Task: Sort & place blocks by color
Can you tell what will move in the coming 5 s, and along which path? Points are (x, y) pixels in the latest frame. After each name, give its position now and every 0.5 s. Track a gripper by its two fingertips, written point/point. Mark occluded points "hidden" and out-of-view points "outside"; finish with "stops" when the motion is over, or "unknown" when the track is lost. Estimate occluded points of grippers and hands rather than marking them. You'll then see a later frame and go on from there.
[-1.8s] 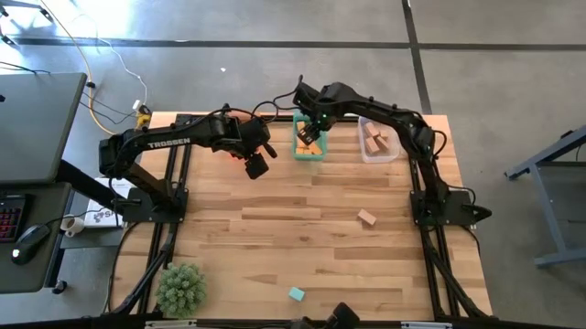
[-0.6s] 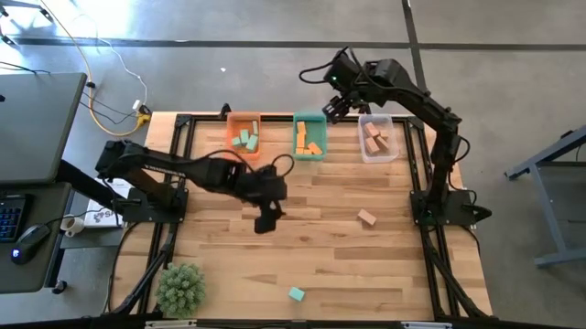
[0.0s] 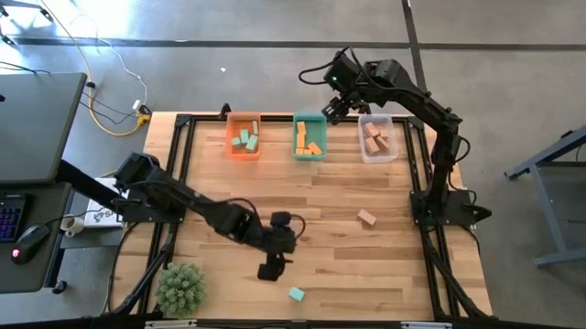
robot's left gripper: (296, 245)/(293, 260) (305, 269)/(300, 283) (303, 285)/(297, 299) (301, 294)/(295, 307) (302, 294)/(298, 306) (298, 291)/(296, 297) (292, 243)/(291, 249) (281, 190)/(281, 196) (269, 155)/(269, 161) (250, 135)/(252, 140) (244, 132)/(247, 136)
robot's right gripper: (338, 106)/(349, 97) (337, 106)/(348, 97) (335, 104)/(346, 95) (335, 103)/(346, 95) (333, 105)/(344, 96) (334, 114)/(345, 106) (331, 121)/(341, 111) (333, 121)/(343, 111) (332, 126)/(340, 114) (334, 123)/(343, 112) (329, 134)/(339, 124)

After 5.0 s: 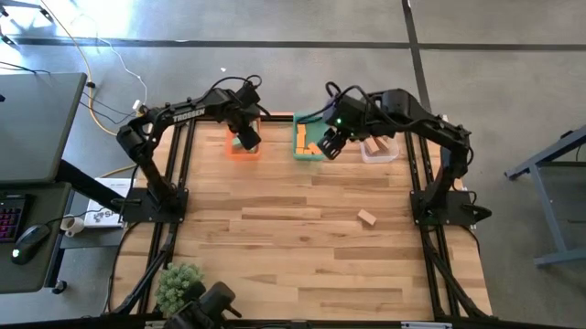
robot's left gripper: (244, 132)/(247, 136) (243, 134)/(246, 139) (239, 129)/(242, 135) (237, 131)/(243, 139) (243, 130)/(249, 138) (255, 125)/(261, 134) (255, 128)/(263, 137) (258, 136)/(266, 145) (261, 144)/(268, 154) stops
robot's right gripper: (329, 134)/(339, 124) (339, 171)/(350, 162) (359, 202)/(369, 193) (373, 219)/(381, 209) (374, 220)/(382, 210) (367, 222)/(374, 213) (369, 223)/(376, 213) (372, 220)/(374, 215) (362, 210)/(365, 206) (353, 161)/(357, 158) (371, 130)/(376, 129)

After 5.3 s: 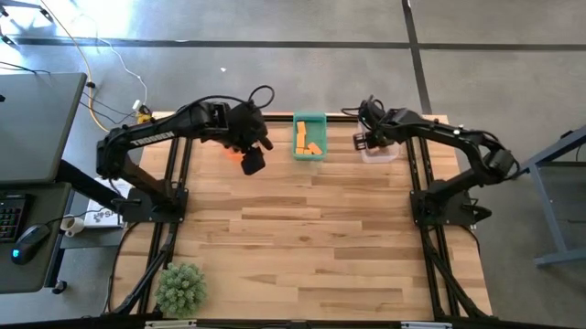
robot's left gripper: (258, 142)/(263, 154) (249, 146)/(255, 157) (242, 146)/(247, 157) (231, 149)/(235, 161) (225, 159)/(225, 172) (225, 170)/(224, 183) (231, 179)/(231, 190) (235, 183)/(235, 192) (235, 175)/(236, 185) (234, 171)/(236, 180) (234, 171)/(236, 180)
robot's right gripper: (372, 142)/(377, 141) (373, 150)/(379, 149) (374, 151)/(380, 149) (374, 153)/(384, 150) (365, 130)/(376, 127) (343, 123)/(352, 117) (337, 137)/(344, 128) (357, 140)/(363, 132) (375, 154)/(379, 147) (371, 174)/(373, 166) (365, 183)/(366, 176)

